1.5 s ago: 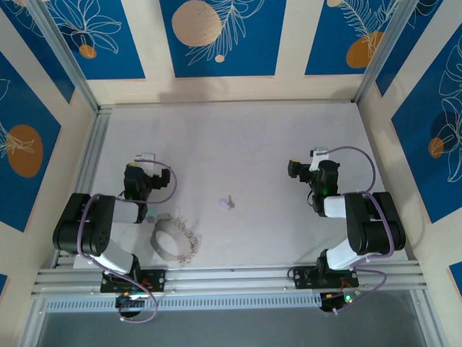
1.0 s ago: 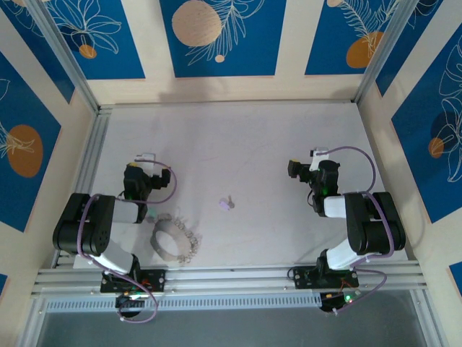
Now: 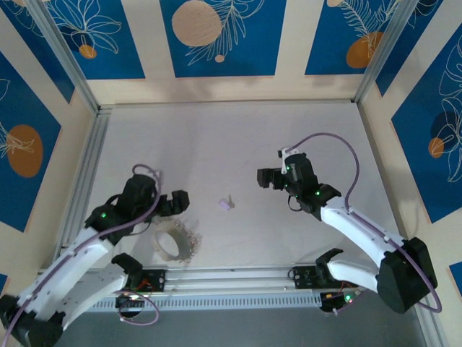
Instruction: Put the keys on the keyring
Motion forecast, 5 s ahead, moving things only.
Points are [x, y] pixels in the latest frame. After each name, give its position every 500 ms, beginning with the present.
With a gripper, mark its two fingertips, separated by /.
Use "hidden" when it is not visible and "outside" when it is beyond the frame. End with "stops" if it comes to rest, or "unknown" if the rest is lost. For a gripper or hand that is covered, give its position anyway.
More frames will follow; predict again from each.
metal ring plate with keyrings: [174, 239] [175, 239] [176, 239] [178, 238] [182, 234] stops
robot's left gripper: [160, 200]/[185, 197] [163, 246]/[188, 241] [174, 248]/[199, 244] [175, 247]/[200, 242] [187, 235]/[207, 234] [188, 244]/[200, 245] [194, 246]/[200, 247] [196, 246]/[201, 246] [197, 245]/[202, 245] [196, 217]/[203, 217] [192, 220]/[203, 221]
robot's right gripper: [263, 171]/[288, 168] [254, 195]/[279, 190] [256, 192]/[279, 188] [258, 189]/[282, 185] [259, 187]/[283, 184] [260, 189]/[284, 185] [261, 188]/[284, 185] [262, 187]/[285, 184] [262, 186]/[286, 183] [250, 188]/[270, 179] [240, 194]/[259, 184]

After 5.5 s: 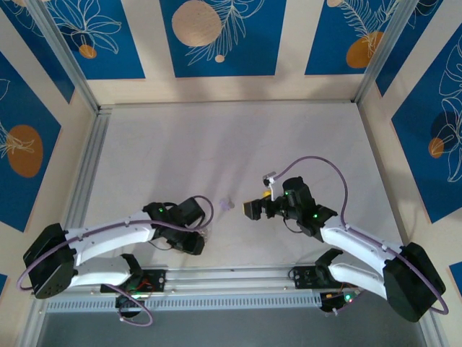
metal ring plate with keyrings: [183, 232] [183, 232] [183, 232] [183, 232] [183, 232] [183, 232] [183, 232] [183, 232] [183, 231] hidden [198, 218]
robot's left gripper: [191, 247]/[199, 250] [193, 248]/[199, 250] [193, 246]/[199, 249] [192, 246]/[200, 249] [191, 245]/[197, 247] [193, 246]/[198, 248] [194, 246]/[197, 247] [188, 244]/[191, 245] [186, 244]/[187, 245] [190, 233]/[190, 233] [201, 221]/[201, 221]

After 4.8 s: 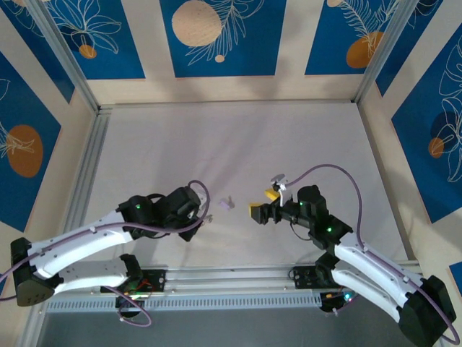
metal ring plate with keyrings: [192, 217] [208, 220] [216, 223] [219, 228] [221, 229] [216, 217] [214, 214] [219, 219] [222, 217] [224, 214] [224, 208]
robot's left gripper: [196, 222]/[196, 222] [209, 221]/[209, 221] [213, 215]/[213, 215] [215, 215]/[215, 215] [217, 215]/[217, 215] [213, 202]/[213, 202] [214, 199]/[214, 199] [217, 207]/[217, 207] [219, 208]/[219, 208] [221, 201]/[221, 201] [216, 204]/[219, 208]
robot's right gripper: [249, 205]/[264, 193] [232, 199]/[238, 190] [221, 214]/[225, 206] [220, 218]/[224, 209] [222, 221]/[228, 209] [223, 226]/[232, 206] [224, 224]/[234, 203] [228, 220]/[237, 199] [225, 216]/[225, 214] [231, 207]/[231, 205] [235, 199]/[236, 197]

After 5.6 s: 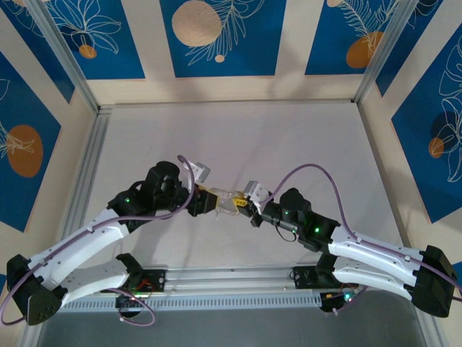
metal ring plate with keyrings: [224, 201] [225, 200] [225, 199] [224, 197] [225, 196] [221, 196] [216, 202] [216, 212] [219, 215] [221, 219] [221, 215]
robot's left gripper: [214, 194]/[219, 198] [222, 193]/[226, 196] [225, 191]/[226, 192] [223, 191]/[223, 191] [223, 182]/[223, 182] [218, 187]/[218, 187] [215, 190]/[215, 190] [216, 203]/[216, 203] stops
robot's right gripper: [235, 199]/[236, 197] [233, 197]/[234, 195] [234, 196]/[235, 194] [233, 197]/[234, 195] [231, 191]/[232, 189] [232, 198]/[237, 191] [239, 186]/[244, 178] [226, 211]/[227, 204] [225, 209]/[225, 204] [221, 209]/[222, 204] [220, 207]/[220, 205]

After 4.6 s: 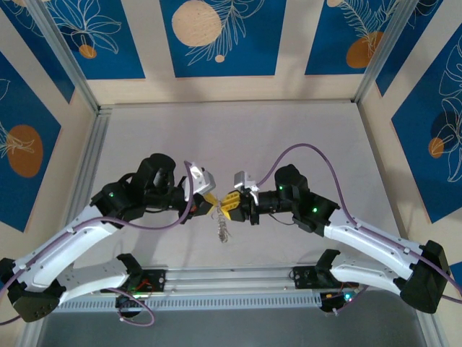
metal ring plate with keyrings: [222, 220] [221, 214] [224, 216] [212, 213] [210, 216] [217, 218] [214, 223] [214, 218] [218, 221] stops
robot's left gripper: [217, 204]/[217, 204] [218, 205]/[218, 205] [216, 200]/[218, 204] [209, 199]/[212, 205] [212, 200]/[213, 206] [213, 210]/[213, 210] [214, 210]/[214, 210] [214, 210]/[214, 210] [214, 212]/[214, 212] [210, 212]/[210, 215] [209, 213]/[210, 218]

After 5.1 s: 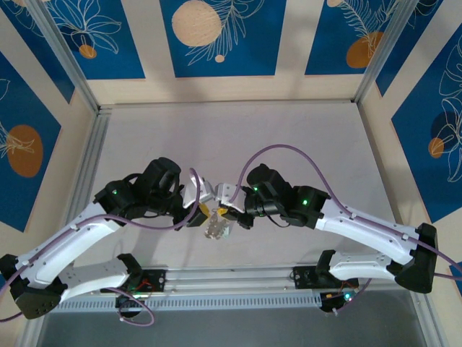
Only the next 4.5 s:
robot's left gripper: [209, 214]/[210, 218] [210, 216]/[211, 220] [209, 216]/[210, 220] [210, 213]/[210, 218] [210, 215]/[211, 217] [211, 216]/[211, 216] [211, 210]/[211, 210] [213, 206]/[213, 206] [218, 203]/[218, 203] [219, 203]/[219, 203]
robot's right gripper: [219, 211]/[219, 211] [216, 207]/[216, 206] [217, 211]/[217, 211] [216, 214]/[216, 214] [216, 216]/[216, 216] [216, 216]/[216, 216] [219, 219]/[220, 202] [226, 210]/[227, 199] [223, 210]/[223, 200] [222, 205]/[222, 205]

